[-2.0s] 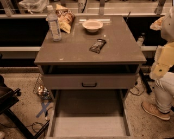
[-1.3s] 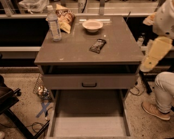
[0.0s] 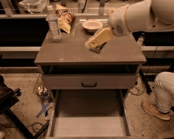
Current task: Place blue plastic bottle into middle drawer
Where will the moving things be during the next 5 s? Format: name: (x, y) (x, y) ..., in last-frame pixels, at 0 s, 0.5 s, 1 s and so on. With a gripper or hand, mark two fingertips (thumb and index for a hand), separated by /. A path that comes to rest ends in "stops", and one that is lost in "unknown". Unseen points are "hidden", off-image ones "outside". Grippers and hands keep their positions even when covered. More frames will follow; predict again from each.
robot gripper with yellow fingers: (87, 46)/(108, 12) (83, 44)/(102, 12) (76, 37)/(95, 11) (71, 28)/(89, 11) (62, 23)/(79, 10) (52, 20)/(70, 6) (45, 22)/(63, 5) (42, 24)/(59, 8) (41, 24)/(56, 12) (42, 21)/(51, 15) (42, 21)/(51, 15)

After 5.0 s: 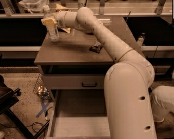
clear plastic bottle with blue label: (51, 24) (54, 15) (56, 11) (57, 17) (59, 40) (60, 59) (57, 70) (57, 87) (62, 94) (67, 100) (68, 103)
robot gripper with yellow fingers: (42, 21)/(51, 15) (45, 11)/(54, 5) (44, 4)/(57, 0) (43, 10)/(57, 7) (45, 35)/(61, 27) (45, 55)/(62, 45) (44, 67)/(59, 57) (47, 86)/(58, 75) (53, 94)/(62, 84) (59, 100)/(68, 91) (61, 103)/(69, 94)
human hand: outside outside outside outside outside (171, 82)/(169, 81) (168, 83)/(165, 82) (170, 79)/(167, 79) (169, 78)/(167, 78) (169, 77)/(167, 78) (169, 77)/(167, 78)

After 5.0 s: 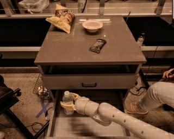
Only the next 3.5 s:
clear plastic bottle with blue label: (68, 103) (68, 104) (71, 103) (72, 104) (73, 107) (75, 109) stops
robot gripper with yellow fingers: (61, 103)/(69, 94) (61, 104)/(69, 94) (64, 104)/(72, 94) (66, 105)/(72, 95) (67, 109)/(72, 98) (69, 110)/(75, 99) stops
human hand: (169, 77)/(167, 78) (170, 77)/(167, 78) (170, 78)/(167, 79) (170, 78)/(167, 79) (170, 79)/(168, 80) (170, 79)/(167, 80) (170, 79)/(167, 80) (172, 80)/(169, 81)

